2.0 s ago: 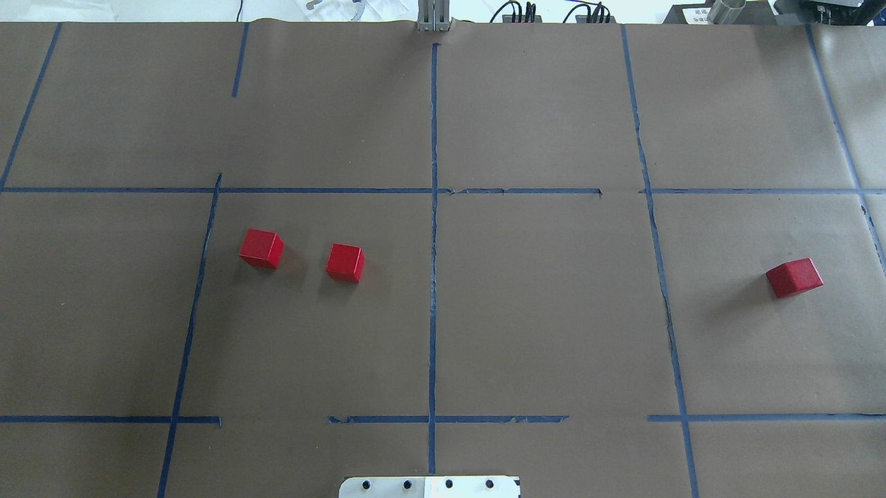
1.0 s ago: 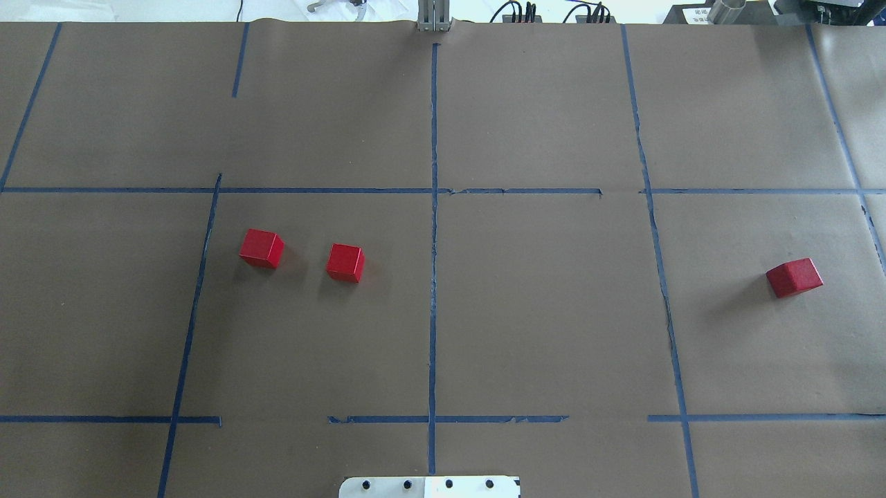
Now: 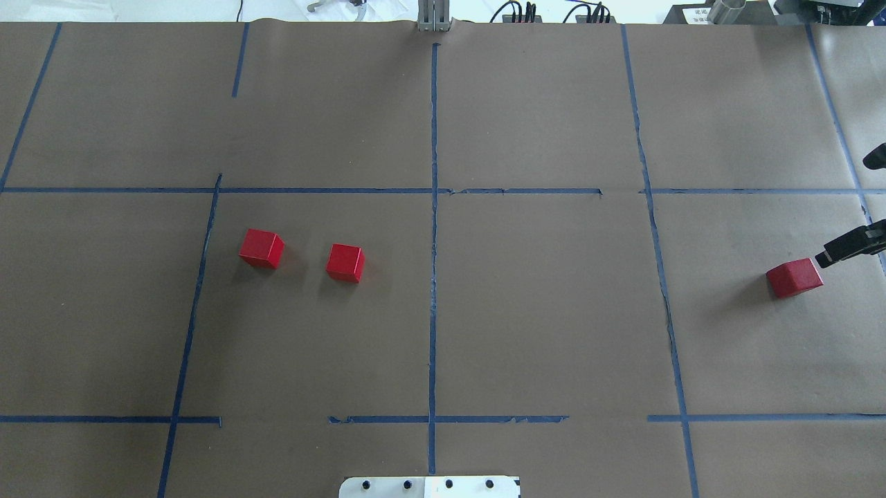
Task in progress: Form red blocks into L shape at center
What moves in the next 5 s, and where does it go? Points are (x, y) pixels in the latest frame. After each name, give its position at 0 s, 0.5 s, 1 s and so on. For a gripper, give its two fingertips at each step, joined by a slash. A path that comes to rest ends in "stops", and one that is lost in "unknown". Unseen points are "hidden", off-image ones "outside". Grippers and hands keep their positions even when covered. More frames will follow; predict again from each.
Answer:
red cube: (793, 278) (793, 278) (791, 278) (786, 279) (747, 281) (631, 284) (514, 288) (478, 293) (445, 298) (431, 302) (429, 306)
robot's right gripper: (830, 262)/(876, 251) (801, 271)/(845, 258) (787, 277)/(831, 263) (779, 287)/(822, 272) (758, 275)/(783, 265) (623, 271)/(651, 268) (468, 282)/(497, 285) (425, 283)/(456, 286) (423, 288)/(453, 292) (421, 298)/(452, 301) (414, 299)/(455, 302)

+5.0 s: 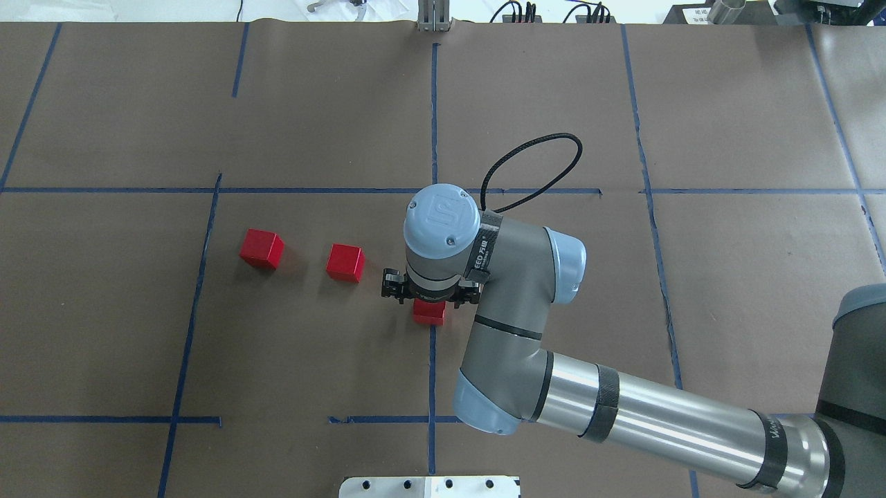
red cube: (345, 263) (345, 263) (345, 263) (345, 263) (345, 263) (345, 263) (345, 263) (350, 261) (369, 254) (389, 255) (420, 270)
robot's left gripper: outside outside outside/(38, 218) (198, 245)/(249, 260) (292, 272)/(343, 281) (314, 266)/(363, 273) (319, 258)/(367, 264) (335, 257)/(365, 262) (361, 247)/(391, 251) (390, 253)/(421, 255) (412, 267)/(442, 268)
robot's right gripper: (413, 298)/(456, 302) (411, 287)/(463, 292) (462, 265)/(518, 273) (527, 272)/(584, 282) (558, 278)/(616, 289) (564, 281)/(622, 292) (568, 282)/(625, 293) (569, 282)/(627, 293) (601, 273)/(658, 281) (631, 268)/(689, 275) (641, 270)/(700, 276)

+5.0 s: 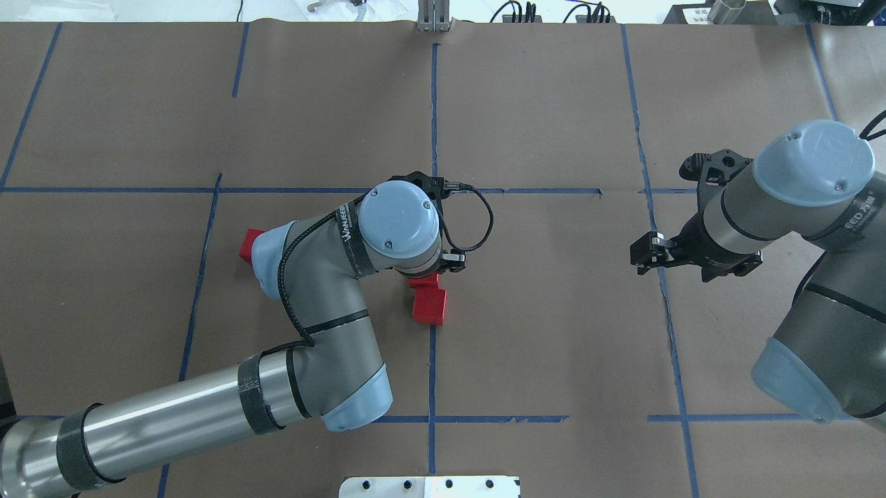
robot's left gripper: (412, 267)/(442, 269) (416, 276)/(446, 277) (417, 277)/(447, 277) (418, 278)/(448, 279) (415, 279)/(446, 280) (408, 271)/(459, 271) (356, 233)/(409, 236) (263, 210)/(312, 221) (239, 235)/(284, 245) (237, 243)/(283, 251) (240, 243)/(284, 251)
robot's right gripper: (642, 270)/(700, 276) (646, 269)/(704, 275) (646, 268)/(705, 274) (646, 268)/(705, 274) (647, 268)/(706, 274) (648, 267)/(706, 274) (666, 254)/(724, 261) (700, 251)/(760, 256) (707, 255)/(767, 261) stops

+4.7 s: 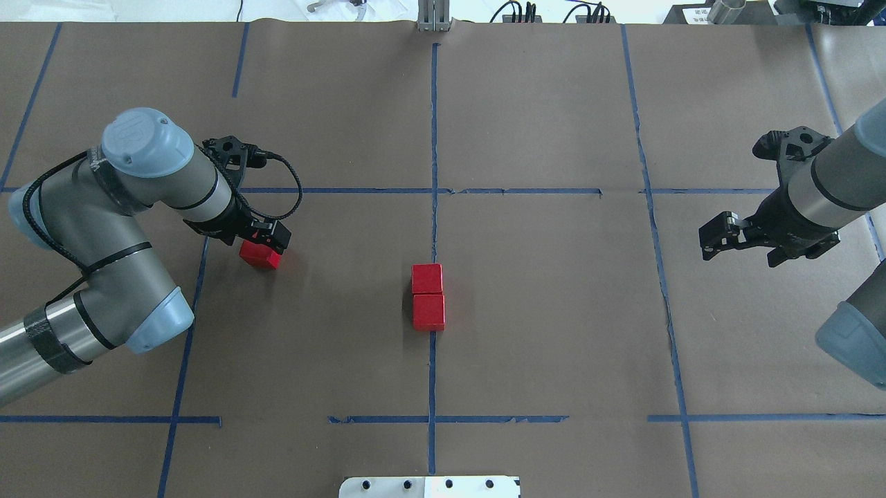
red cube: (262, 249) (270, 244) (278, 238) (315, 257) (336, 275) (359, 286) (382, 281) (394, 279) stops
robot's left gripper: (238, 243)/(283, 251) (245, 244)/(282, 250) (276, 230)/(308, 228) (302, 261)/(335, 250) (324, 292)/(345, 265) (355, 302)/(362, 271) (384, 297)/(386, 265) (394, 295)/(395, 265) (395, 296)/(396, 265) stops
robot's right gripper: (707, 255)/(767, 261) (708, 255)/(768, 261) (708, 255)/(768, 261) (714, 258)/(775, 265) (723, 264)/(785, 271) stops

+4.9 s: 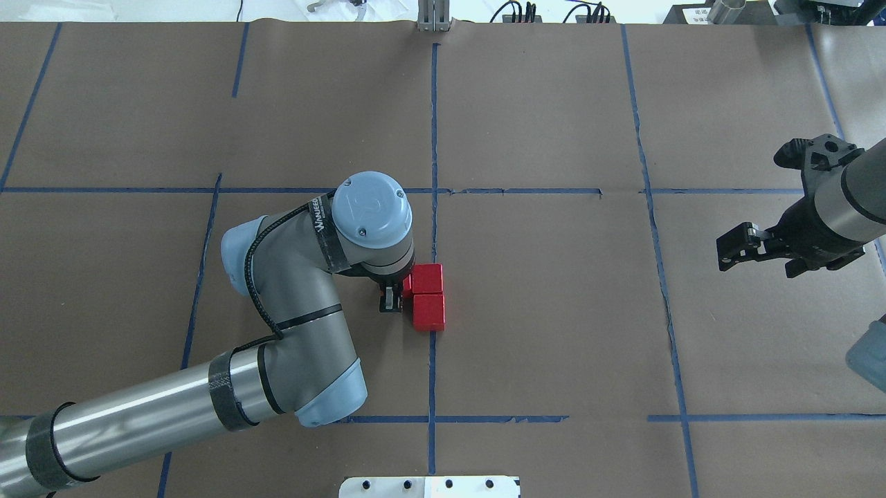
robot's left gripper: (398, 299)/(399, 264) (401, 305)/(401, 254) (384, 300)/(399, 246) (292, 293)/(336, 249) (166, 268)/(227, 244) (39, 239)/(107, 234) outside outside outside outside outside
robot's right gripper: (724, 266)/(785, 272) (724, 266)/(785, 272) (726, 261)/(788, 268) (781, 223)/(842, 231) (869, 193)/outside outside outside outside stops

